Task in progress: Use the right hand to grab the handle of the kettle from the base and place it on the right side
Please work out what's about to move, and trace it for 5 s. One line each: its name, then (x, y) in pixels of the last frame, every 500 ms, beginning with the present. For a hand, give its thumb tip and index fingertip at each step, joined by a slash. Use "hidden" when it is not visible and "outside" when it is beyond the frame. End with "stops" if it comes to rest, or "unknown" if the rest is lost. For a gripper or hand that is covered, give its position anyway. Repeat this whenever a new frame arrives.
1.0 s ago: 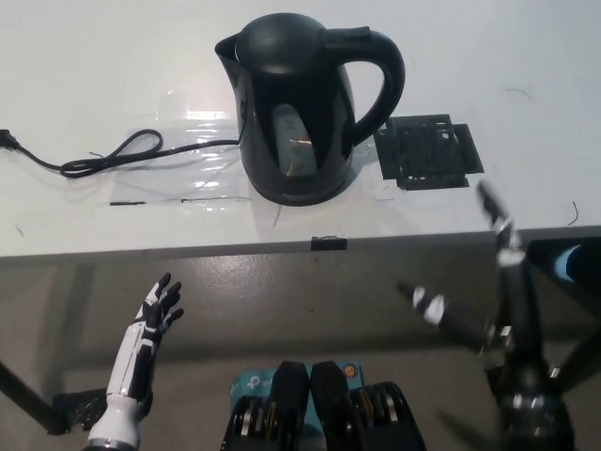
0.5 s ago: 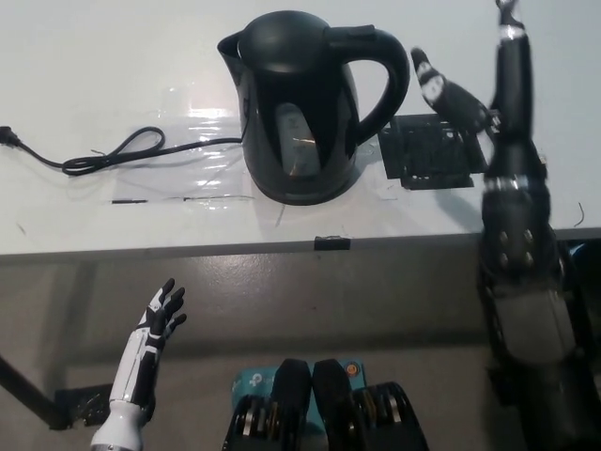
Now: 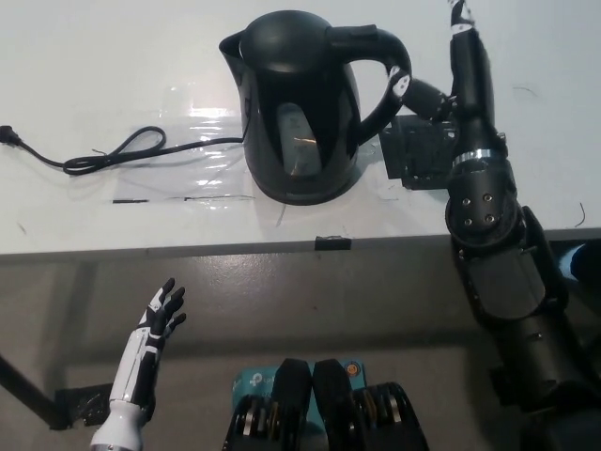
black electric kettle: (308, 99) (308, 99) (308, 99) (308, 99) (309, 99) (310, 97) (330, 87) (399, 27) (470, 11) (448, 57) (442, 89)
right hand: (389, 64)/(452, 0) (386, 73)/(451, 0) (377, 82)/(428, 0) (366, 87)/(407, 0) (372, 72)/(379, 11) (375, 60)/(365, 22) (398, 47)/(401, 18) (439, 19)/(452, 0) outside (518, 18)/(526, 4) (505, 54)/(519, 16)

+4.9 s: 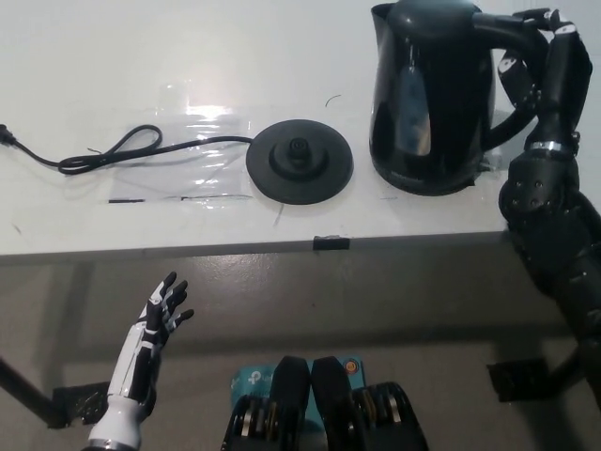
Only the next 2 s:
black electric kettle: (444, 88) (431, 91) (424, 92) stops
right hand: (507, 53)/(514, 18) (497, 61)/(539, 7) (487, 77)/(558, 0) (492, 139)/(582, 33) (461, 276)/(531, 170)

